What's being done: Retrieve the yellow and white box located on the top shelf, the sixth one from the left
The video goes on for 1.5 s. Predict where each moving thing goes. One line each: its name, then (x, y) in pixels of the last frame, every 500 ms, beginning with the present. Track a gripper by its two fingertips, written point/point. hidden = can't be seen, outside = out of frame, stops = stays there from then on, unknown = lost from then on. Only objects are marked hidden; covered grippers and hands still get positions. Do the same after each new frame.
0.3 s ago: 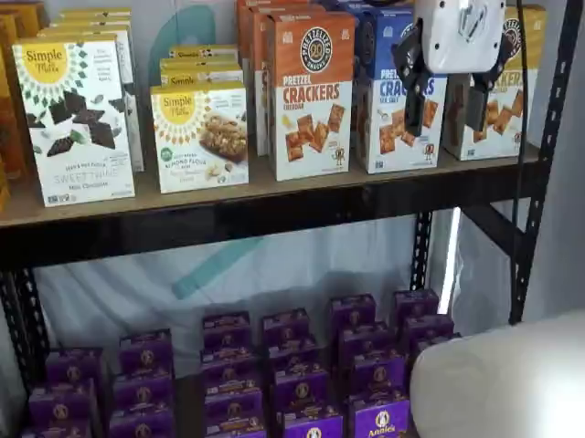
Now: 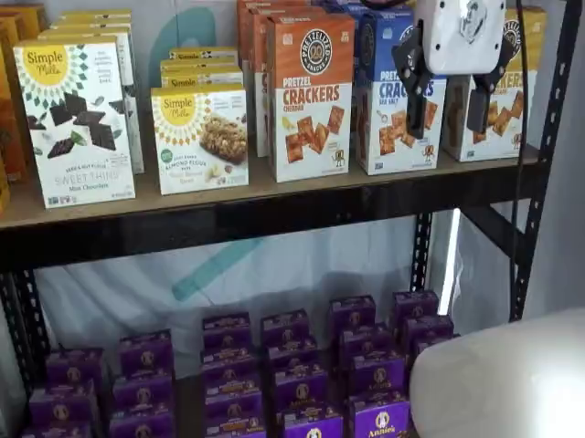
robot gripper: (417, 138)/(477, 133) (431, 124)/(489, 113) outside outside

